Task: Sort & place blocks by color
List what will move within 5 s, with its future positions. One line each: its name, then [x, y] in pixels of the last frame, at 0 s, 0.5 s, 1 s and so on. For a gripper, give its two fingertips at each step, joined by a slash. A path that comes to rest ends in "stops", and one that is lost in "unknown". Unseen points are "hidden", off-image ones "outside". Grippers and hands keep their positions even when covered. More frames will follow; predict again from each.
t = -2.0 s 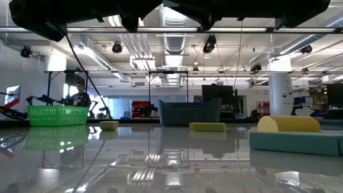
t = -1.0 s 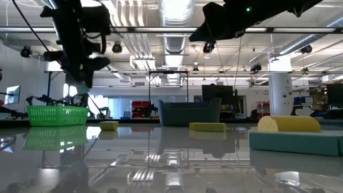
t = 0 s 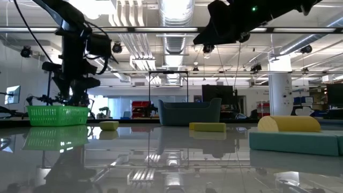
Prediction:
lime green block: hidden hidden hidden hidden hidden hidden hidden hidden [263, 124] [230, 76] [197, 13]
robot's left gripper: [66, 98]/[74, 102] [105, 74]/[113, 73] [125, 53]/[130, 50] [125, 52]/[130, 50] [125, 52]/[130, 50] [125, 52]/[130, 50] [125, 52]/[130, 50] [125, 52]/[130, 50] [126, 51]/[131, 49] [132, 45]/[137, 42] [165, 16]/[167, 5]
robot's right gripper: [195, 42]/[204, 43] [210, 39]/[217, 42] [253, 79]/[259, 82] [288, 108]/[297, 107] [288, 120]/[295, 118] [287, 123]/[288, 122] [279, 113]/[286, 111] [275, 132]/[284, 127] [273, 128]/[277, 126] [245, 84]/[248, 85] [194, 6]/[193, 11]

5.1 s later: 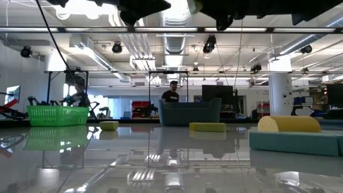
lime green block: [193, 4] [189, 1] [180, 5] [175, 8] [172, 12] [160, 20] [105, 5] hidden hidden hidden hidden
robot's left gripper: [169, 7]/outside [179, 0]/outside outside outside [177, 4]/outside [172, 19]/[176, 12] [102, 10]/outside outside outside outside [28, 36]/[27, 21]
robot's right gripper: outside/[191, 4] outside [179, 2]/[178, 6] [172, 7]/[172, 10] [172, 11]/[172, 16] [178, 7]/[178, 15] [196, 4]/[194, 15] [195, 10]/[194, 20] [196, 19]/[195, 28] [195, 23]/[198, 31] [197, 24]/[200, 25]

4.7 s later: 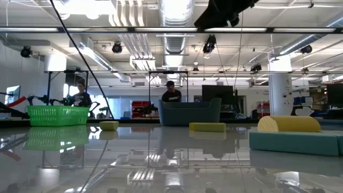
robot's left gripper: outside [51, 41]/[50, 30] [90, 60]/[91, 60] [101, 98]/[94, 99] [99, 105]/[87, 104] [121, 113]/[108, 114] [122, 126]/[113, 129] [121, 128]/[116, 130] [141, 79]/[139, 77] [39, 28]/[32, 14] outside
robot's right gripper: [196, 24]/[201, 27] [200, 27]/[201, 28] [234, 56]/[234, 56] [234, 70]/[234, 70] [207, 65]/[207, 65] [208, 68]/[208, 68] [208, 68]/[208, 68] [207, 69]/[207, 69] [207, 69]/[207, 69] [193, 47]/[193, 47] [171, 14]/[171, 14]

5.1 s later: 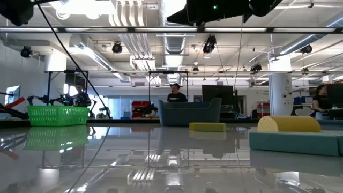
teal block: hidden hidden hidden hidden hidden hidden hidden hidden [214, 58] [202, 15] [201, 5]
robot's left gripper: outside outside outside [116, 45]/[109, 39] [144, 42]/[143, 43] [143, 43]/[142, 45] [147, 37]/[147, 39] [150, 33]/[150, 34] [159, 9]/[156, 5] outside [195, 6]/outside
robot's right gripper: [169, 18]/[169, 18] [178, 37]/[178, 37] [199, 45]/[199, 45] [218, 47]/[218, 47] [285, 88]/[286, 88] [291, 114]/[304, 113] [296, 128]/[310, 127] [284, 125]/[286, 125] [230, 83]/[231, 83] [202, 22]/[202, 23] [201, 15]/[201, 16]

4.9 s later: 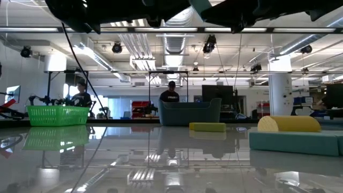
teal block: [201, 6] [200, 4] [140, 56] [82, 87] [69, 103] hidden hidden hidden hidden hidden hidden
yellow cylinder block: [289, 126] [289, 126] [289, 126] [289, 126] [289, 126] [289, 126] [289, 126] [289, 126] [289, 126] [288, 126] [280, 122]
robot's left gripper: [192, 1]/outside [196, 1]/outside [164, 49]/[165, 50] [83, 83]/[84, 84] [75, 91]/[80, 94] [82, 85]/[87, 88] [116, 59]/[119, 59] [124, 48]/[127, 47] [125, 49]/[127, 48] [125, 51]/[127, 50] [125, 51]/[127, 50]
robot's right gripper: [202, 17]/[202, 18] [201, 16]/[201, 17] [204, 26]/[210, 30] [205, 28]/[211, 32] [204, 25]/[210, 30] [204, 26]/[211, 34] [219, 49]/[225, 55] [250, 75]/[251, 80] [282, 82]/[274, 87] [288, 103]/[262, 107] [272, 132]/[261, 130]

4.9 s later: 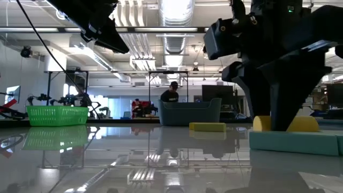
yellow cylinder block: [286, 126] [243, 94] [198, 71] [194, 90] [199, 102] hidden hidden hidden hidden hidden hidden
robot's left gripper: [125, 51]/[127, 51] [125, 51]/[127, 50] [126, 50]/[129, 48] [126, 50]/[129, 48] [126, 50]/[129, 48] [128, 56]/[131, 55] [144, 58]/[146, 55] [176, 55]/[176, 52] [214, 61]/[215, 58] [253, 83]/[259, 81] [256, 118]/[269, 126]
robot's right gripper: [278, 133]/[261, 130] [259, 100]/[252, 99] [194, 69]/[194, 67] [192, 84]/[195, 84] [194, 88]/[201, 88] [198, 78]/[203, 79] [222, 56]/[222, 62] [229, 19]/[226, 24] outside outside/[259, 2] outside/[261, 1]

